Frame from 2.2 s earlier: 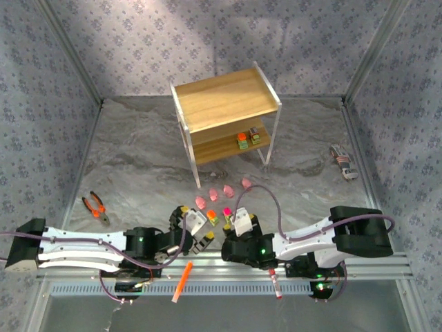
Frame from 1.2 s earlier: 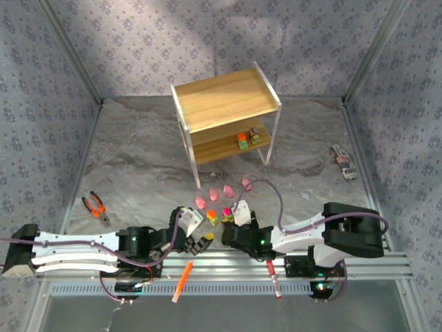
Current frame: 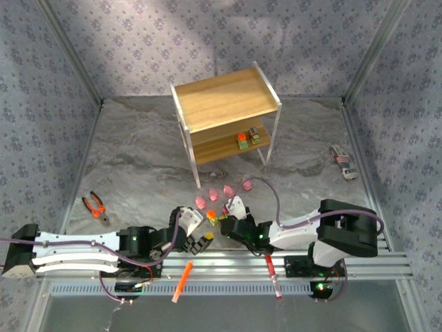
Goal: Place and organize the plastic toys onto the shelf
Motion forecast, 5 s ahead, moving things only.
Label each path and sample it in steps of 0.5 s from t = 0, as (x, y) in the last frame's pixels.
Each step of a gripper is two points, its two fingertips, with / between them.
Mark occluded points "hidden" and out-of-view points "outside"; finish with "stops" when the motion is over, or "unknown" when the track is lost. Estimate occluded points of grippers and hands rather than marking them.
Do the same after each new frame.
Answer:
robot's right gripper: (223, 217)/(238, 211) (222, 215)/(236, 208) (223, 213)/(235, 207) (224, 213)/(235, 208) (224, 214)/(235, 208) (224, 214)/(235, 209) (224, 214)/(234, 209) (225, 214)/(232, 211) (230, 215)/(236, 212) (234, 211)/(240, 208) (240, 204)/(246, 201)

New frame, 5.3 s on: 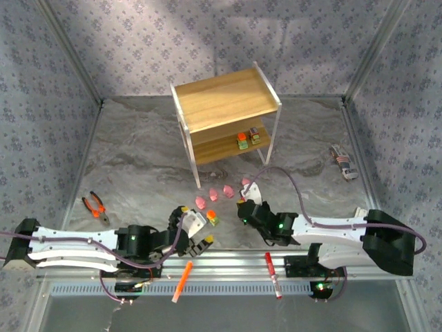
green toy truck with magenta top: (244, 201) (241, 190) (236, 174) (232, 158) (230, 147) (229, 143) hidden hidden hidden hidden (229, 145)
robot's right gripper: (242, 201)/(248, 199) (238, 188)/(244, 186) (232, 173)/(238, 171) (229, 157)/(236, 155) (227, 147)/(234, 146) stops

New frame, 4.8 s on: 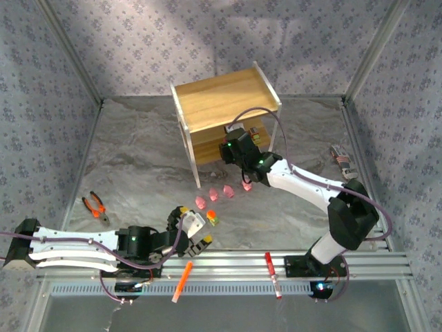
robot's right gripper: (224, 145)/(234, 143) (226, 144)/(236, 141) (227, 149)/(238, 146) (229, 168)/(241, 164) (227, 202)/(239, 196) (219, 219)/(231, 212) (213, 226)/(227, 217) (211, 224)/(226, 216) (206, 222)/(219, 215) (206, 222)/(217, 216) (209, 220)/(217, 216)

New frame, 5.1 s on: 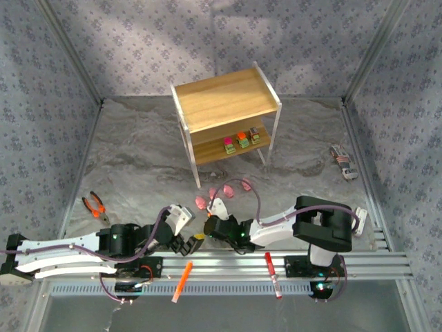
green toy truck with orange top: (211, 217) (214, 216) (216, 214) (222, 203) (227, 182) (220, 162) hidden hidden hidden hidden hidden
robot's right gripper: (210, 220)/(217, 216) (211, 220)/(217, 217) (215, 220)/(220, 216) (221, 205)/(227, 202) (226, 183)/(232, 181) (219, 165)/(226, 163) (217, 156)/(223, 154) (212, 149)/(218, 148) stops

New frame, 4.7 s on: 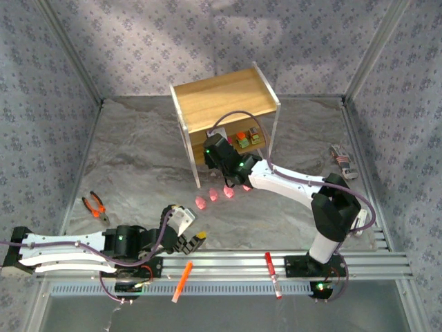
robot's left gripper: (184, 211)/(203, 231) (184, 211)/(203, 231) (184, 211)/(203, 231) (184, 211)/(203, 231) (184, 211)/(203, 231) (184, 210)/(203, 230) (189, 207)/(208, 227) (182, 202)/(202, 219) stops
robot's right gripper: (210, 149)/(217, 148) (209, 150)/(218, 147) (208, 150)/(218, 148) (209, 151)/(219, 148) (214, 156)/(226, 152) (229, 171)/(243, 166) (248, 183)/(264, 178) (250, 188)/(265, 184) (242, 191)/(256, 186) (239, 188)/(253, 183) (239, 186)/(252, 182)

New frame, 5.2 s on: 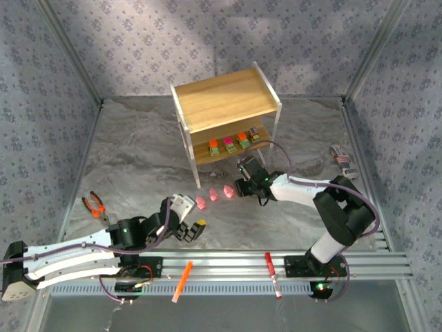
pink toy pig: hidden hidden hidden hidden hidden hidden (254, 179) (259, 171) (262, 160) (259, 139) (257, 118)
robot's left gripper: (182, 203)/(202, 220) (182, 203)/(202, 220) (182, 203)/(202, 220) (182, 203)/(202, 220) (182, 203)/(202, 220) (182, 203)/(202, 220) (184, 204)/(203, 222) (189, 208)/(207, 228) stops
robot's right gripper: (239, 186)/(252, 182) (241, 186)/(252, 183) (242, 186)/(251, 183) (243, 186)/(250, 183) (244, 186)/(250, 184) (244, 184)/(251, 181) (252, 184)/(259, 181) (257, 176)/(264, 174) (259, 164)/(266, 162) (255, 147)/(262, 144) (251, 125)/(259, 122)

